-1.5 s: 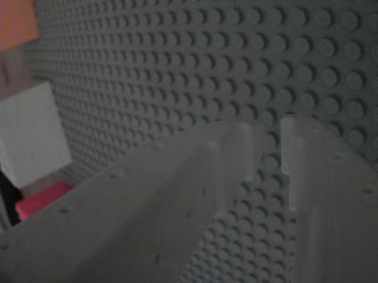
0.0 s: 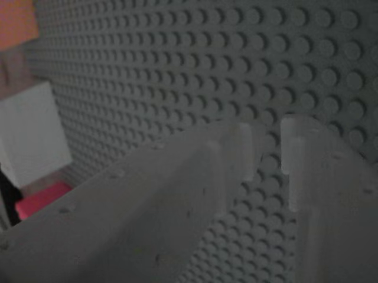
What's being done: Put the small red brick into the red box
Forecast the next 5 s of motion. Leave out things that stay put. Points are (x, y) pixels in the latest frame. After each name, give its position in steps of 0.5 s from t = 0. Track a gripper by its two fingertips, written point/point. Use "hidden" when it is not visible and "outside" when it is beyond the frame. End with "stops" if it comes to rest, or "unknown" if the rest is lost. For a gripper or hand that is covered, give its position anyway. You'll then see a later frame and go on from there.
small red brick: hidden hidden hidden (293, 88) (258, 115) (224, 141) (211, 151) (214, 149) (224, 149) (238, 149) (255, 140)
robot gripper: (263, 134)/(283, 131) (263, 134)/(283, 131) (261, 134)/(283, 131) (241, 133)/(283, 131) (194, 131)/(283, 131) (147, 129)/(283, 131) (141, 129)/(283, 131) (164, 129)/(283, 131) (185, 130)/(283, 131) (204, 131)/(283, 131) (222, 132)/(283, 131)

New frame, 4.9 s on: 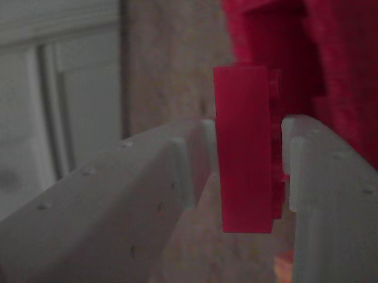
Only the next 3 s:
small red brick: (249, 149) (276, 106) (302, 64) hidden hidden hidden hidden
robot gripper: (219, 131)/(283, 131) (235, 132)/(283, 131) (252, 133)/(283, 131) (259, 134)/(283, 131) (263, 134)/(283, 131) stops

